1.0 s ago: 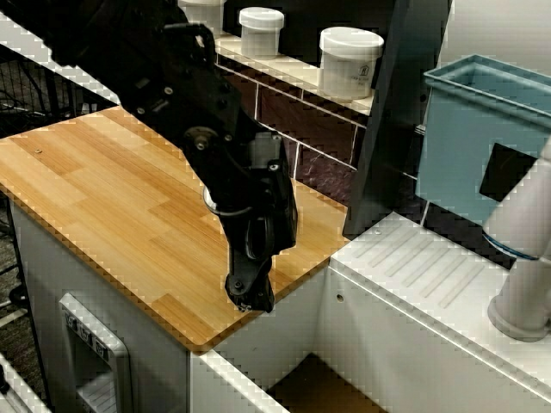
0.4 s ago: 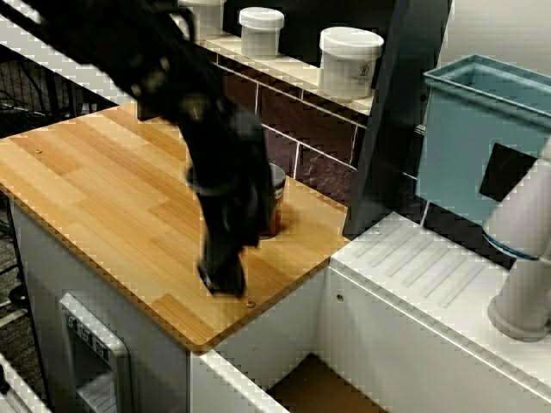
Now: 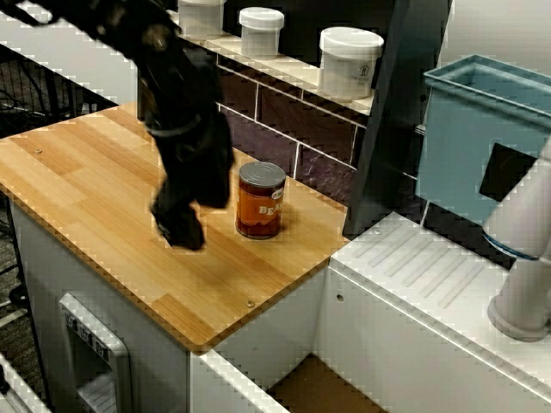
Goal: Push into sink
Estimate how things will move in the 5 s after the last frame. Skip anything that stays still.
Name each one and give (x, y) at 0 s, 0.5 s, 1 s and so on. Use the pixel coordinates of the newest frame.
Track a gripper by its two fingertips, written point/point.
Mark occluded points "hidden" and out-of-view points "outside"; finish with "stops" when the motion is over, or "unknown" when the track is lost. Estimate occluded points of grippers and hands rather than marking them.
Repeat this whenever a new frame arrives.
orange can of beans: (260, 200) (260, 200) (260, 200) (260, 200) (262, 202) (267, 205) (280, 216) (290, 227) (294, 238) (305, 265) (354, 354)
black robot gripper: (187, 245)/(215, 203) (167, 188)/(192, 154) (179, 174)/(203, 144) (196, 177)/(223, 150) (219, 185)/(249, 160) (239, 196)/(273, 171) (245, 210)/(278, 183) (253, 229)/(288, 199) (257, 241)/(293, 212) (261, 257)/(299, 228) (275, 295)/(312, 268)

